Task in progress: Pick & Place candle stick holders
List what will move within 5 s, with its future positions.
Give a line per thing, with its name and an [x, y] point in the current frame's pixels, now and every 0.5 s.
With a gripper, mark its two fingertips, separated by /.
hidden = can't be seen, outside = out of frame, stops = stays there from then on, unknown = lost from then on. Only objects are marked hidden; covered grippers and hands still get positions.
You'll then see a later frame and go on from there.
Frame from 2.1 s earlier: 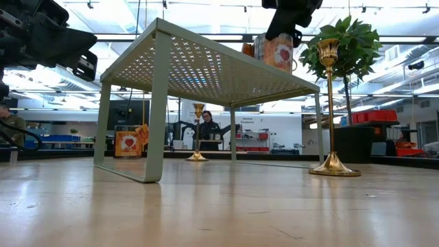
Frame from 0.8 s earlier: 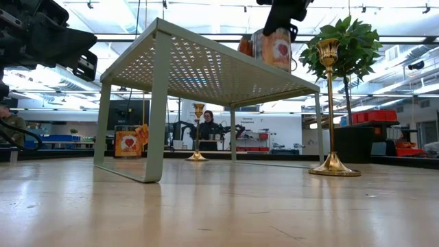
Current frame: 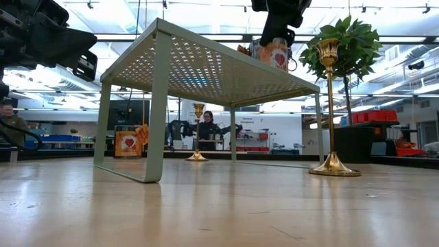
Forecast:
robot's right gripper: [257, 40]/[262, 58] [256, 41]/[260, 57] [256, 40]/[260, 58] [251, 37]/[257, 56] [251, 38]/[258, 57] [250, 38]/[256, 56] [252, 39]/[258, 57] [253, 27]/[259, 47] [268, 6]/[270, 30] [298, 11]/[294, 36] [344, 18]/[325, 45]

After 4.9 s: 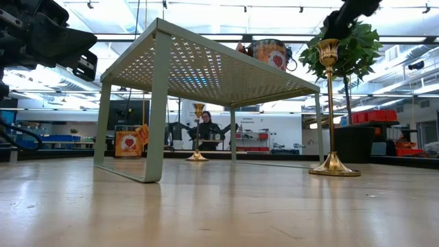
robot's right gripper: [334, 18]/[319, 44] [383, 26]/[346, 54] [425, 36]/[362, 65] [412, 39]/[355, 72] [400, 32]/[345, 68] [384, 54]/[344, 84] [375, 65]/[337, 95] [355, 66]/[326, 92] [336, 69]/[317, 91] [329, 72]/[311, 93] [320, 75]/[305, 96]

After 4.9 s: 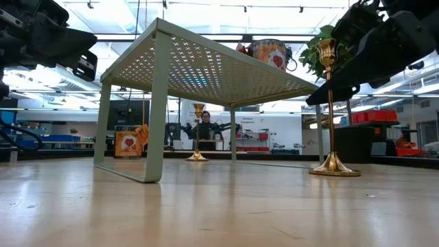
gold candlestick holder: [332, 108] [332, 108] [332, 108] [332, 108] [332, 108] [332, 108] [332, 108] [332, 107] [333, 105] [334, 97] [335, 83]
robot's right gripper: [321, 75]/[305, 96] [318, 78]/[306, 95] [317, 80]/[307, 94] [316, 82]/[308, 92] [314, 83]/[309, 91] [314, 84]/[309, 90] [313, 85]/[310, 89] [313, 86]/[310, 89] [312, 87]/[311, 88] [313, 86]/[312, 87] [312, 59]/[311, 61]

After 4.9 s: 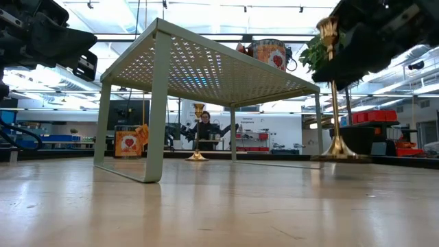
gold candlestick holder: [335, 91] [338, 51] [340, 26] [332, 9] [284, 1] [222, 7] [202, 13] [185, 18] [183, 19] [182, 20] [184, 26]
robot's right gripper: [312, 66]/[311, 67] [313, 13]/[311, 15] outside outside outside outside outside outside outside outside [171, 9]/[171, 10]

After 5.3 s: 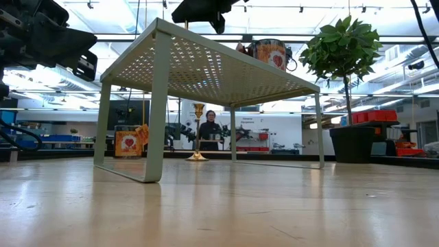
robot's right gripper: [171, 10]/[171, 11] [170, 6]/[170, 6] outside outside outside [175, 2]/[176, 3] [176, 4]/[176, 5] [175, 2]/[175, 4] stops

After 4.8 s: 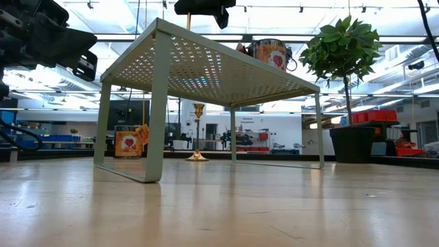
robot's right gripper: [173, 0]/[174, 1] [174, 1]/[174, 3] [174, 1]/[174, 3] [174, 1]/[174, 3] [174, 1]/[174, 2] outside/[174, 0] outside/[175, 1] outside/[175, 3] outside/[175, 6] outside/[176, 9] outside/[179, 10]

